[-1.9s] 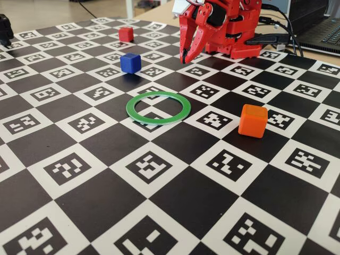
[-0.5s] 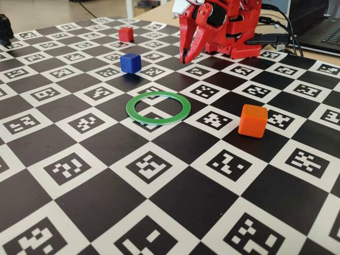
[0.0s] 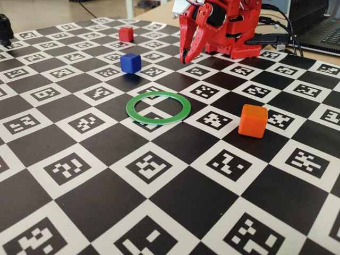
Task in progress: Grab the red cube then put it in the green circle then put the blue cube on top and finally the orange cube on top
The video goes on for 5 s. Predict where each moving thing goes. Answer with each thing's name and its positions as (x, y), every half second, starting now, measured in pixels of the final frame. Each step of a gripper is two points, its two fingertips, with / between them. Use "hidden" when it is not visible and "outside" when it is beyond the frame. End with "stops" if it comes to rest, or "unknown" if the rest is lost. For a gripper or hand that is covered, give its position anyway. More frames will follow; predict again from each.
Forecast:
red robot gripper: (186, 63)/(182, 63) (186, 63)/(182, 63) (186, 63)/(183, 63) (182, 31)/(180, 30) outside outside outside (130, 10)/(132, 10) (114, 13)/(136, 19) (110, 21)/(137, 28) (110, 30)/(138, 37)

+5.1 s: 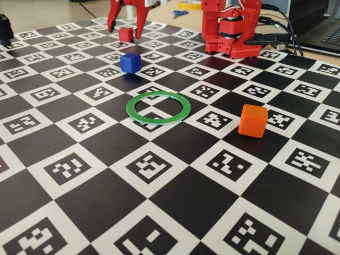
red cube: (126, 35) (126, 35) (126, 35) (126, 35) (127, 31) (132, 12) (140, 2) (151, 8) (158, 27) (157, 54) (162, 77)
red robot gripper: (110, 32)/(138, 38) (109, 31)/(135, 39) (118, 36)/(134, 39) (118, 36)/(134, 39) (118, 33)/(135, 36) (121, 16)/(141, 15) (126, 6)/(149, 2) (138, 14)/(159, 5) (147, 37)/(166, 24) (145, 64)/(164, 52) (150, 88)/(168, 75)

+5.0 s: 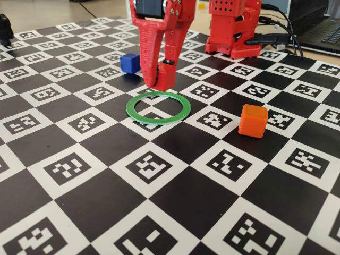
red cube: (162, 77) (165, 89) (165, 93) (164, 97) (161, 99) stops
red robot gripper: (150, 88)/(168, 75) (155, 100)/(171, 87) (154, 104)/(171, 91) (153, 108)/(169, 95) (150, 109)/(167, 96) (147, 108)/(168, 95) (140, 106)/(171, 91) (130, 43)/(164, 42) outside outside outside

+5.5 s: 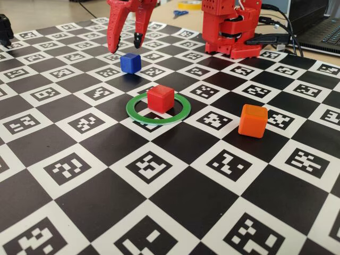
blue cube: (131, 63) (131, 63) (131, 63) (131, 63) (131, 63) (131, 63) (132, 63) (134, 63) (138, 52) (137, 26) (148, 19)
red robot gripper: (113, 53)/(137, 48) (112, 56)/(139, 51) (111, 59)/(141, 55) (110, 64)/(140, 59) (112, 66)/(140, 61) (121, 69)/(140, 63) (126, 69)/(141, 63) (130, 69)/(143, 63) (133, 59)/(146, 51) (130, 33)/(146, 25) (142, 26)/(157, 19)

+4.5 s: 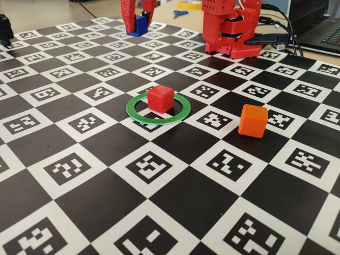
blue cube: (137, 26) (148, 19) (156, 19) (165, 19) (158, 31) (159, 52) (162, 70) (162, 79) stops
red robot gripper: (130, 33)/(146, 25) (142, 26)/(157, 19) (151, 27)/(166, 19) (159, 28)/(175, 19) (151, 41)/(170, 31) (152, 62)/(171, 50) (154, 81)/(173, 68) (154, 90)/(173, 77) (152, 87)/(171, 75) (150, 86)/(171, 75) (141, 72)/(172, 65)

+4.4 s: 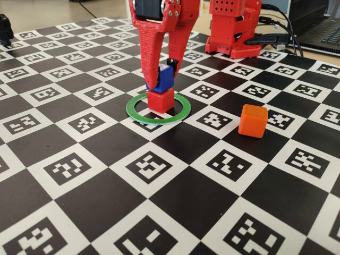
red robot gripper: (151, 89)/(171, 76) (143, 74)/(172, 67) (134, 60)/(172, 58) (129, 52)/(173, 53) outside outside (293, 7)/(284, 11) (311, 58)/(295, 55) (282, 110)/(274, 92) (272, 123)/(267, 102) (262, 137)/(260, 112)

